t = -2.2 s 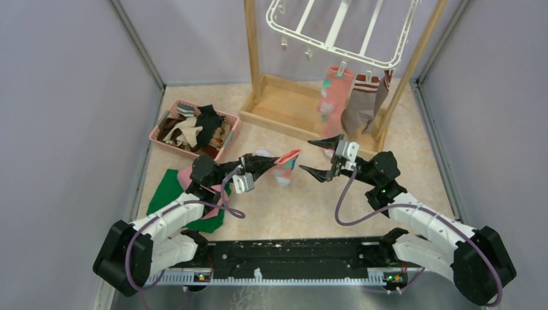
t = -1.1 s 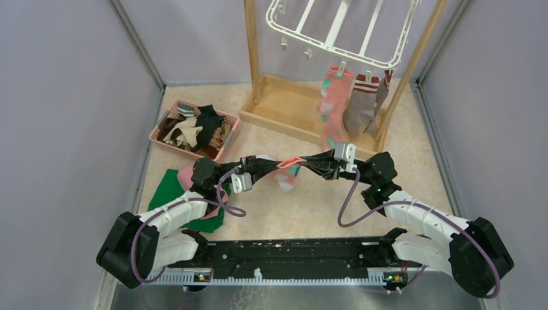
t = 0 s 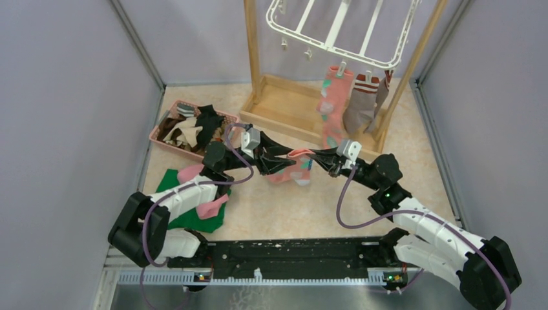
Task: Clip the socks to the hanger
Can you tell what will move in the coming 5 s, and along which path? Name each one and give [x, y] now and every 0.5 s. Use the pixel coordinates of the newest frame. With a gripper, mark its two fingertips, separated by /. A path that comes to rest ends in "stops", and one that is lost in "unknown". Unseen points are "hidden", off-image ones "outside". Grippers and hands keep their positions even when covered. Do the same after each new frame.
pink patterned sock with blue label: [291, 168] [294, 164] [297, 159] [302, 158] stops
robot's left gripper: [295, 151]/[296, 161] [294, 147]/[294, 147] [276, 120]/[283, 136] [285, 90]/[288, 102] [302, 69]/[301, 76] [310, 55]/[309, 67] [311, 42]/[308, 57] [311, 43]/[309, 56] stops
robot's right gripper: [307, 151]/[307, 150] [306, 152]/[307, 151] [316, 142]/[317, 141] [325, 138]/[326, 137] stops

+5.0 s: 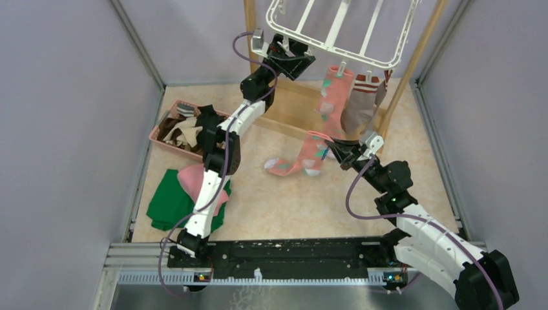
pink patterned sock with blue label: [303, 158] [303, 158] [304, 153] [308, 142] [304, 121] [303, 107] [302, 105] stops
robot's left gripper: [315, 42]/[313, 56] [315, 42]/[312, 54] [312, 44]/[311, 47] stops
robot's right gripper: [327, 138]/[328, 137] [326, 138]/[327, 138] [326, 139]/[327, 138] [327, 127]/[328, 126] [317, 91]/[318, 91] [316, 77]/[317, 77] [312, 74]/[313, 73] [311, 70]/[312, 69] [311, 68]/[312, 68] stops

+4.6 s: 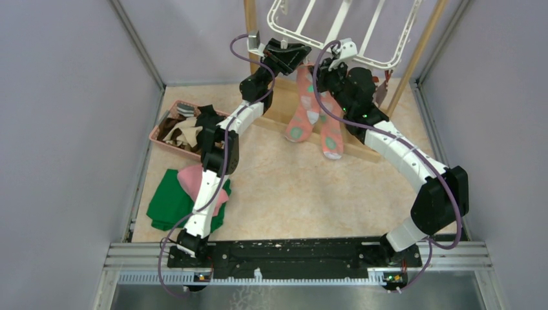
robot's left gripper: [309, 44]/[309, 46] [309, 43]/[309, 46] [310, 44]/[309, 47] [310, 44]/[310, 47] [311, 40]/[309, 52] [304, 53]/[303, 62] [286, 90]/[290, 97] [264, 125]/[275, 140] [251, 146]/[267, 154] [236, 140]/[255, 143] [215, 134]/[238, 142]
robot's right gripper: [309, 67]/[310, 66] [309, 64]/[310, 64] [312, 65]/[313, 65] [313, 64]/[314, 64] [314, 64]/[315, 64] [310, 73]/[326, 68] [314, 107]/[332, 97] [312, 149]/[327, 136] [312, 150]/[328, 143] [272, 147]/[287, 126] [256, 129]/[264, 108]

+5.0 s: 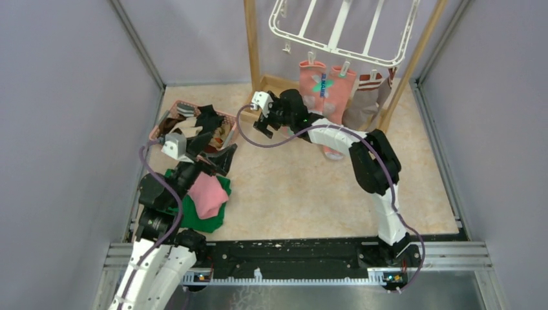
pink patterned sock with blue label: [308, 101] [308, 101] [312, 104] [325, 117] [344, 137] [350, 140] stops
pink patterned sock: [337, 110] [337, 110] [340, 114] [352, 125] [373, 141] [379, 144] stops
white clip hanger: [345, 22] [345, 22] [347, 24] [358, 34] [375, 48] stops
wooden rack with tray base: [330, 79] [330, 79] [333, 81] [343, 88] [357, 99] stops
grey sock with striped cuff: [365, 103] [365, 103] [366, 105] [381, 114] [405, 128] stops
grey sock with striped cuff: [383, 96] [383, 96] [384, 97] [400, 103] [426, 114] stops
robot's left gripper: [212, 133]/[235, 143] [210, 147]/[234, 157] [209, 148]/[234, 158] [210, 148]/[234, 158] [216, 148]/[239, 160] [225, 149]/[245, 163] [232, 139]/[250, 144] [188, 116]/[201, 113] [174, 134]/[189, 124] [188, 128]/[188, 128] [177, 113]/[177, 113]
robot's right gripper: [256, 130]/[264, 109] [261, 133]/[267, 118] [270, 128]/[271, 124] [281, 146]/[282, 142] [295, 169]/[296, 163] [286, 169]/[291, 150] [287, 192]/[293, 174] [291, 187]/[298, 171] stops

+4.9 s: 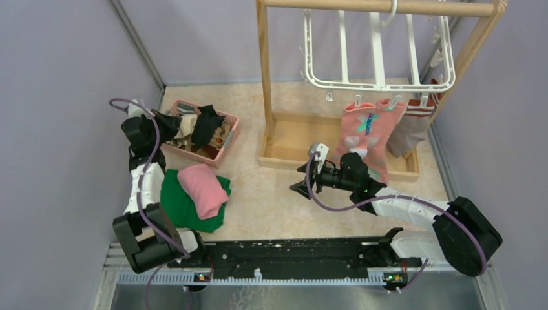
cream and brown sock: [185, 127] [209, 126] [233, 125] [256, 160] [279, 195] [286, 196] [297, 180] [296, 196] [295, 192] [284, 190] [275, 186]
robot's left gripper: [180, 117]/[180, 117] [185, 101]/[185, 101] [228, 114]/[228, 114] [264, 163]/[264, 163] [278, 186]/[278, 186] [281, 177]/[278, 193] [275, 168]/[280, 181] [285, 173]/[285, 176] [291, 177]/[290, 179] [286, 175]/[286, 175] [283, 188]/[283, 188]
robot's right gripper: [289, 186]/[297, 170] [289, 186]/[296, 170] [291, 192]/[297, 173] [292, 189]/[300, 164] [276, 193]/[279, 173] [289, 168]/[289, 167] [295, 172]/[295, 171] [292, 176]/[292, 175] [291, 176]/[292, 176] [292, 185]/[297, 168] [298, 197]/[310, 168]

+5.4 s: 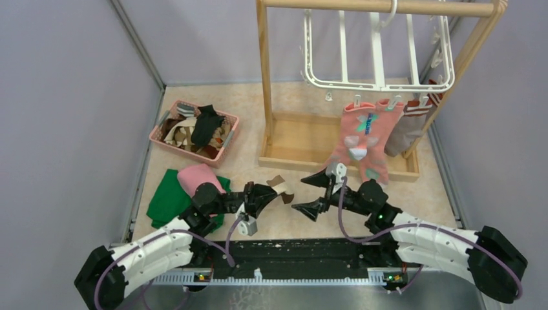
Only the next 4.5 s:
cream and brown sock: [278, 190] [279, 197] [281, 203] [295, 205] [300, 208] [301, 206] [301, 206] [301, 206] [300, 205] [296, 204]
robot's left gripper: [283, 191]/[283, 191] [281, 197]/[281, 197] [281, 198]/[281, 198] [278, 185]/[282, 201] [286, 178]/[288, 189] [288, 182]/[290, 189] [293, 183]/[294, 191] [288, 180]/[291, 190] [294, 189]/[294, 189] [282, 193]/[282, 193]
robot's right gripper: [292, 204]/[301, 179] [282, 200]/[282, 185] [283, 193]/[283, 191] [291, 190]/[292, 188] [294, 191]/[295, 189] [298, 188]/[298, 186] [297, 188]/[298, 186] [297, 189]/[298, 187] [297, 189]/[298, 186] [297, 205]/[308, 177]

